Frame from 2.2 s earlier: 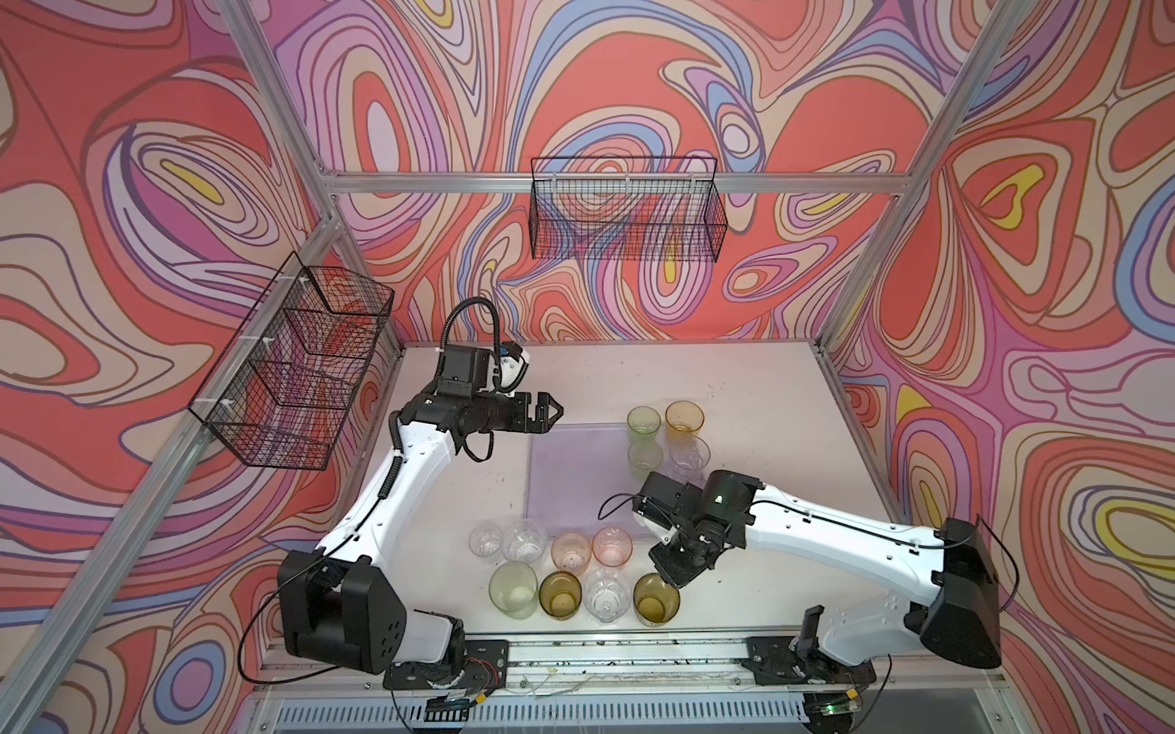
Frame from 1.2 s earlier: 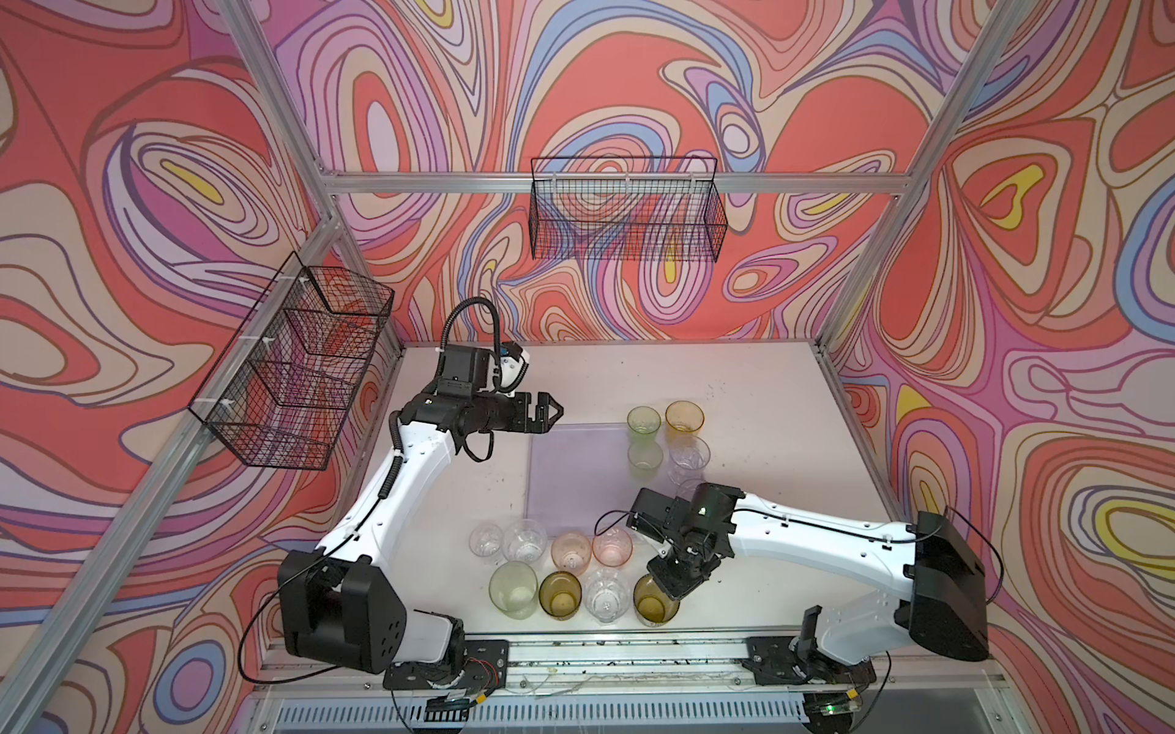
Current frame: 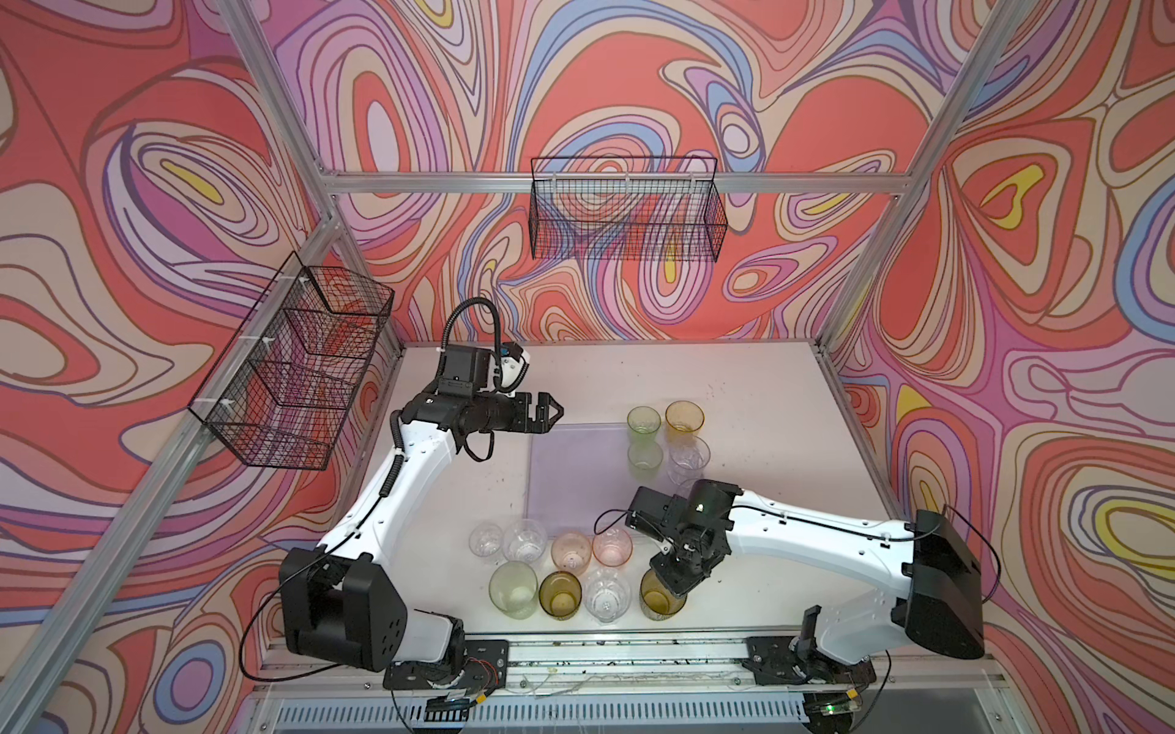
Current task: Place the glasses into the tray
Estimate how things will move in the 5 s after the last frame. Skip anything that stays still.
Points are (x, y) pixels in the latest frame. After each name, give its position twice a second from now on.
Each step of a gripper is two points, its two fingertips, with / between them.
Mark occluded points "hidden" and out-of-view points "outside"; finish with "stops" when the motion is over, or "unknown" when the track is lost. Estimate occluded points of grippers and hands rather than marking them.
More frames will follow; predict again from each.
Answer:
amber glass: (663, 593) (666, 574) (666, 545) (663, 514) (655, 492) stops
robot's right gripper: (678, 582)/(678, 581) (684, 561)/(684, 561) (686, 534)/(686, 534) (679, 503)/(680, 503) (671, 482)/(671, 482) stops

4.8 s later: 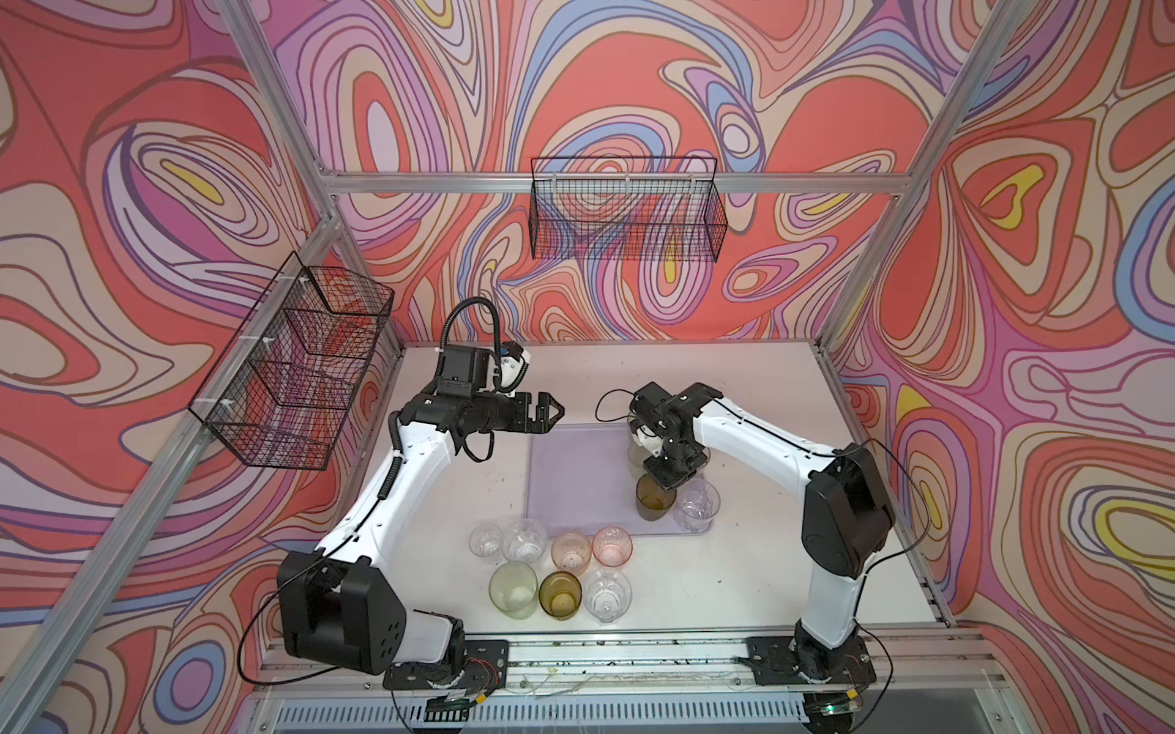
robot's left gripper: (525, 410)/(563, 412) (525, 410)/(563, 412) (525, 410)/(563, 412) (525, 410)/(563, 412) (524, 410)/(563, 412) (520, 412)/(560, 413) (504, 424)/(544, 421) (481, 455)/(521, 449) (465, 482)/(502, 473) (452, 519)/(485, 503) (450, 546)/(478, 527)
robot's right gripper: (669, 485)/(669, 485) (668, 486)/(670, 485) (666, 485)/(670, 482) (661, 476)/(669, 470) (661, 458)/(672, 452) (667, 433)/(682, 427) (658, 429)/(698, 419) stops

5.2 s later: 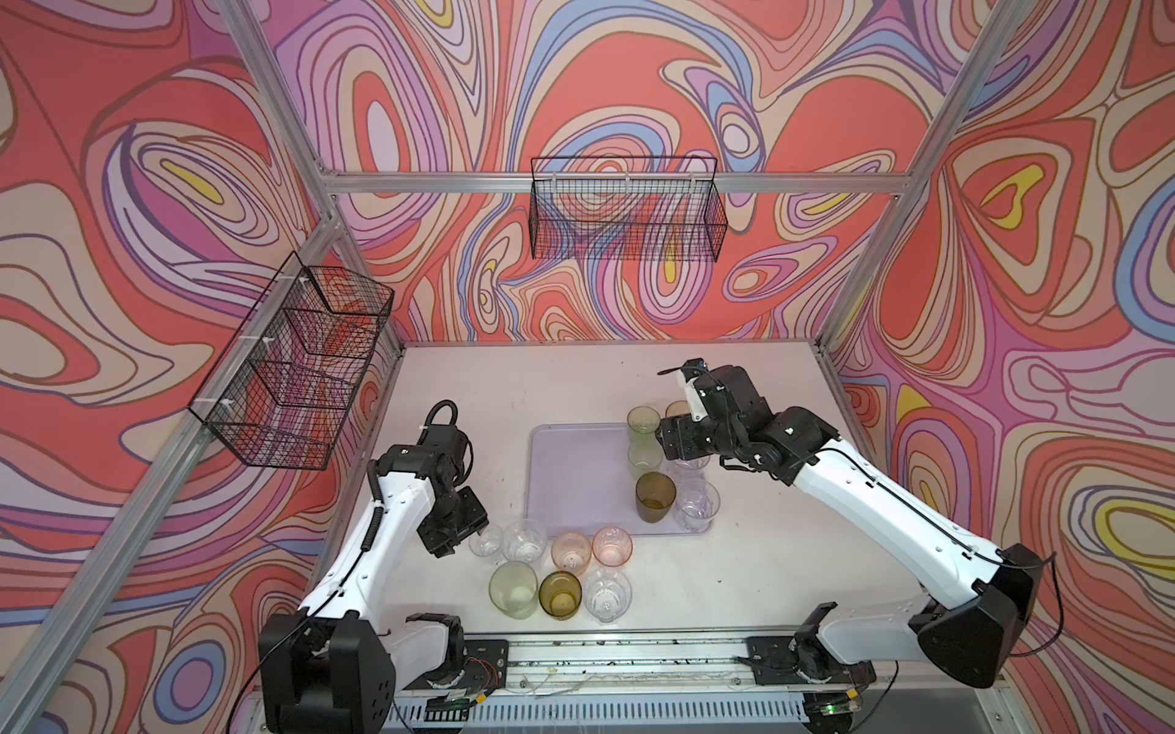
small clear glass: (485, 541) (485, 541) (485, 541) (485, 541) (484, 541) (482, 540) (479, 525) (476, 502) (484, 474) (507, 450) (538, 432)
robot's left gripper: (453, 551)/(478, 533) (458, 559)/(479, 542) (463, 559)/(480, 545) (466, 558)/(477, 549) (467, 556)/(474, 550) (466, 550)/(470, 546) (462, 534)/(464, 532) (460, 509)/(462, 508) (467, 476)/(469, 475) (491, 447)/(493, 446) (521, 431)/(523, 430)

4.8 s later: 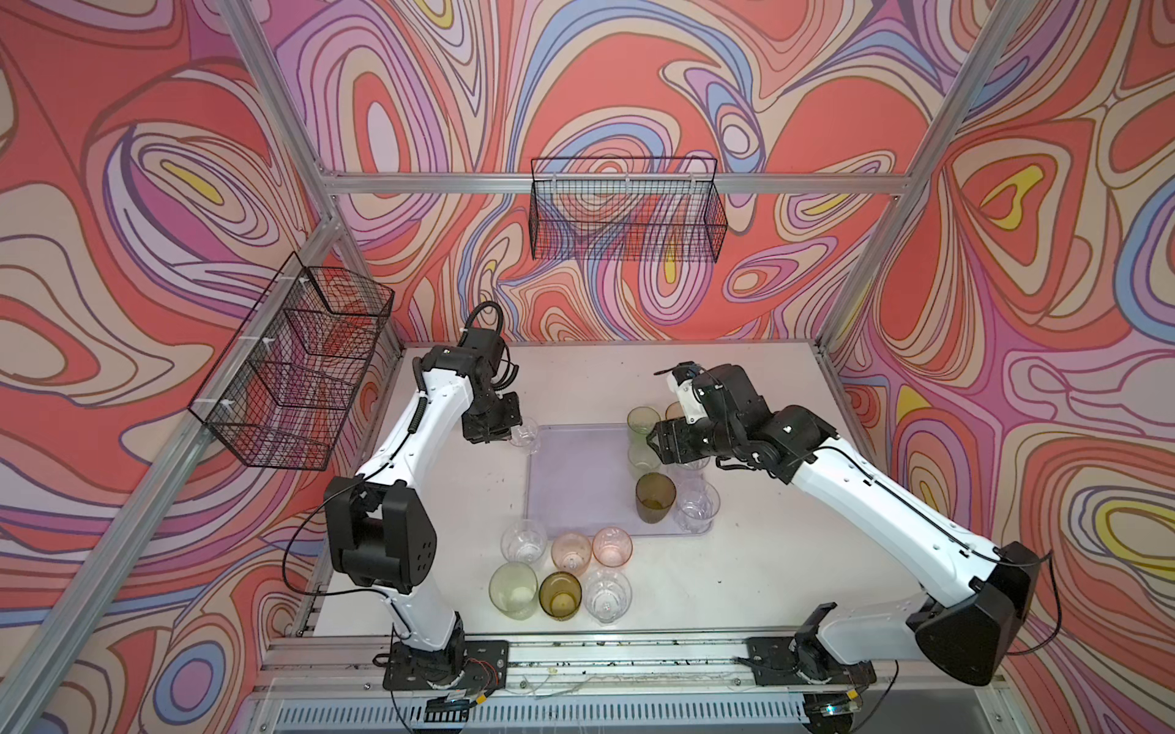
small clear glass: (525, 439) (551, 427) (573, 420) (589, 419) (601, 420) (607, 425) stops
robot's left gripper: (508, 437)/(510, 436) (536, 421)/(538, 420) (561, 417)/(563, 417) (576, 415)/(578, 415) (588, 416)/(590, 416) (593, 422)/(594, 422) (594, 423)/(596, 423) stops

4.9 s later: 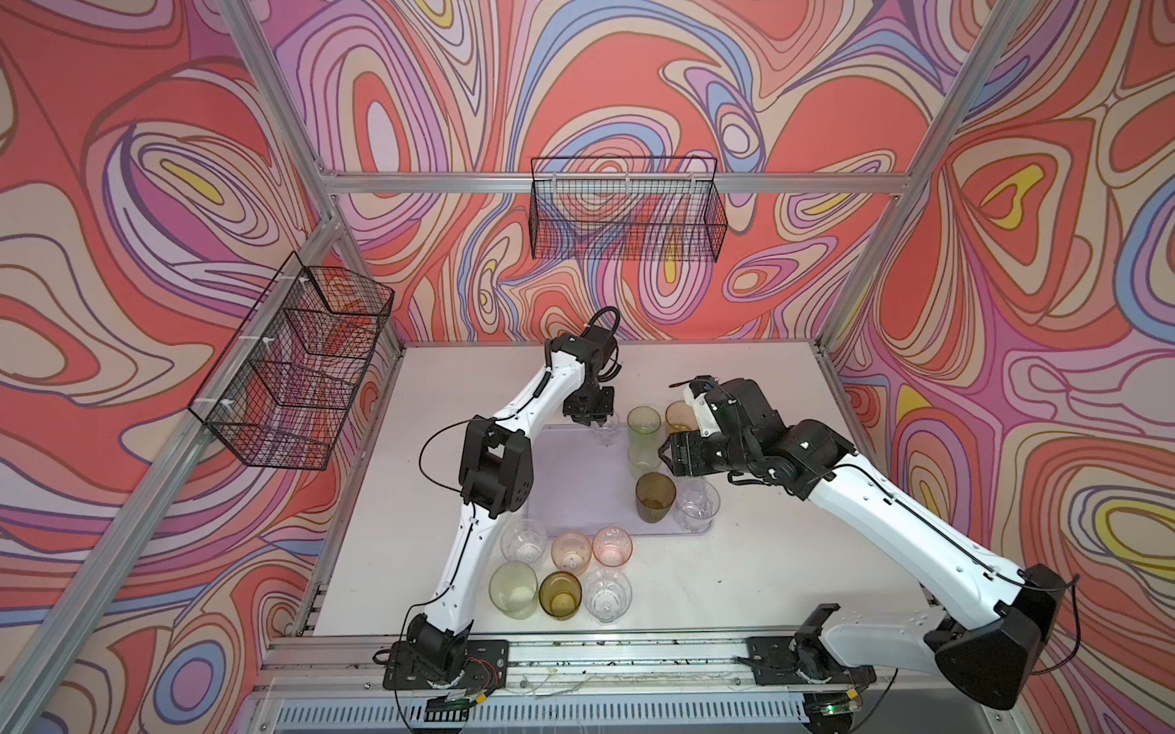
robot's left gripper: (592, 424)/(603, 424) (588, 419)/(606, 419) (580, 417)/(599, 416) (565, 433)/(584, 433) (535, 453)/(554, 452) (513, 471)/(533, 469) (498, 502)/(518, 499) (492, 527)/(511, 523) (494, 536)/(510, 533) stops
robot's right gripper: (660, 453)/(695, 448) (659, 452)/(695, 448) (656, 445)/(691, 441) (652, 443)/(686, 437) (648, 445)/(682, 438) stops

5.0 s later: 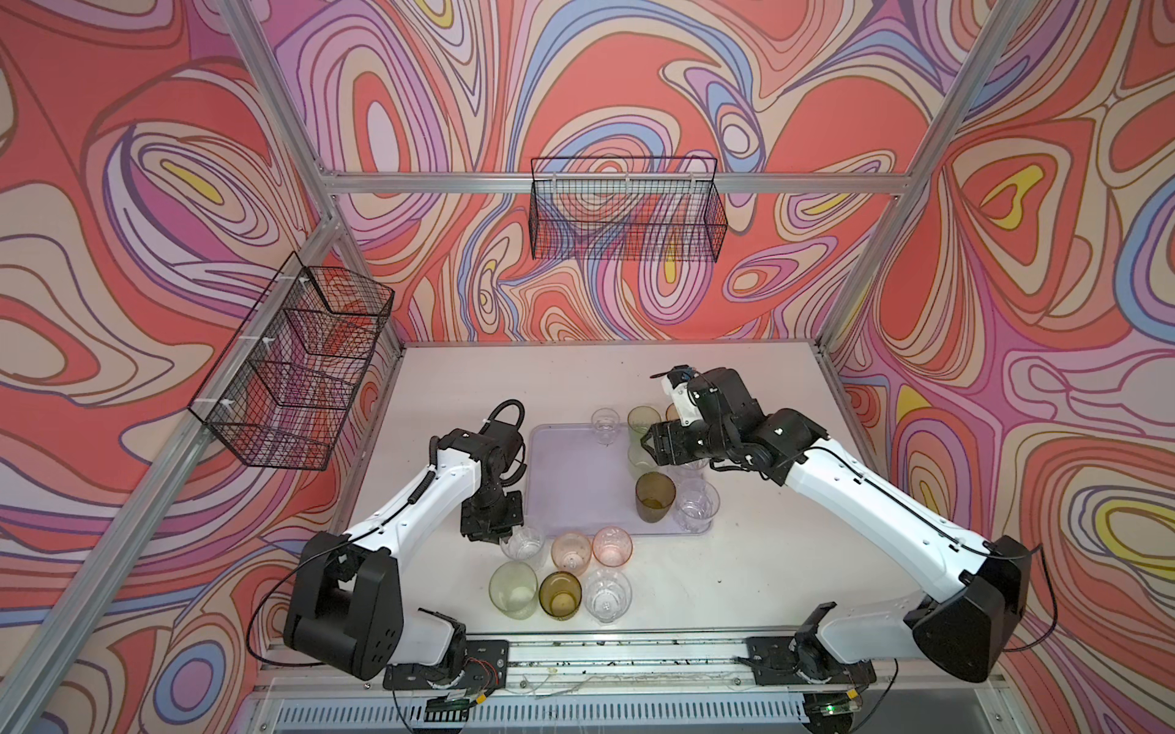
wide clear glass: (525, 541) (524, 540) (522, 535) (520, 524) (522, 505) (532, 484) (542, 470) (554, 457) (571, 451) (586, 448) (595, 450)
robot's left gripper: (500, 542)/(506, 540) (501, 537)/(504, 536) (498, 527)/(501, 527) (496, 516)/(499, 516) (497, 503)/(499, 503) (511, 480)/(513, 480) (521, 466)/(524, 465) (534, 455)/(536, 455) (551, 447)/(553, 447) (566, 444)/(568, 445) (576, 443)/(578, 443)

